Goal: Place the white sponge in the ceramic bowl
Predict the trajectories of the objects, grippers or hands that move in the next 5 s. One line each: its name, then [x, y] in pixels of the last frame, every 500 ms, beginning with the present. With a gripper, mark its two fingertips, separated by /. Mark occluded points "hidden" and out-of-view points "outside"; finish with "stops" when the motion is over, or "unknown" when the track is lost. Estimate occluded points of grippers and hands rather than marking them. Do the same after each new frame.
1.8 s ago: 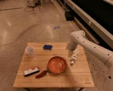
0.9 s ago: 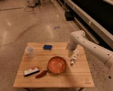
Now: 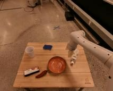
robot's right gripper: [68, 57]/[65, 48] [68, 56]/[65, 48] [66, 51]/[64, 43] [62, 47]/[61, 40] [58, 47]/[57, 40] [56, 48]/[55, 42] [56, 49]/[54, 42] [55, 49]/[54, 43] [55, 50]/[54, 43] [55, 50]/[53, 44] [54, 50]/[53, 43]

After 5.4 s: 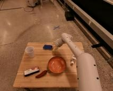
blue and white sponge: [48, 47] [48, 47] [48, 47] [47, 47] [47, 47] [47, 47] [47, 46] [48, 46] [51, 47] [52, 50] [54, 56]
robot's right gripper: [52, 50]/[51, 43] [50, 52]/[50, 44] [50, 50]/[49, 43] [49, 50]/[49, 43] [49, 49]/[49, 43] [49, 48]/[49, 46] [49, 46]/[49, 46] [51, 45]/[51, 45] [53, 47]/[53, 46] [55, 49]/[55, 48] [57, 54]/[57, 53]

